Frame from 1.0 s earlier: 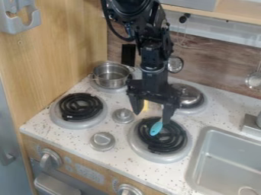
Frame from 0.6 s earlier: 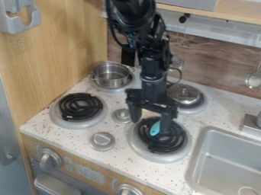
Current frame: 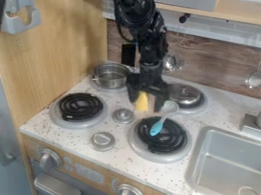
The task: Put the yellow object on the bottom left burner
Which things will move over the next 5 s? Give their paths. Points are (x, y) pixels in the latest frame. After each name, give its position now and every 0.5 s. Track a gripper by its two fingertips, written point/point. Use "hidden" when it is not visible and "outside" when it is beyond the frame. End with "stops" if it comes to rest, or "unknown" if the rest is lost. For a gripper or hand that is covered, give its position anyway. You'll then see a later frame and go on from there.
yellow toy corn piece: (142, 103) (142, 103) (142, 103) (142, 103) (139, 104) (125, 95) (91, 99) (77, 109) (79, 107) (80, 104) (82, 101)
black robot gripper: (133, 103)/(157, 112) (121, 94)/(143, 102) (124, 100)/(146, 106) (128, 105)/(149, 111) (130, 108)/(146, 113) (117, 100)/(132, 104) (81, 106)/(100, 107) (67, 117)/(87, 117) (69, 115)/(89, 115) (68, 108)/(90, 109) (65, 88)/(90, 91)

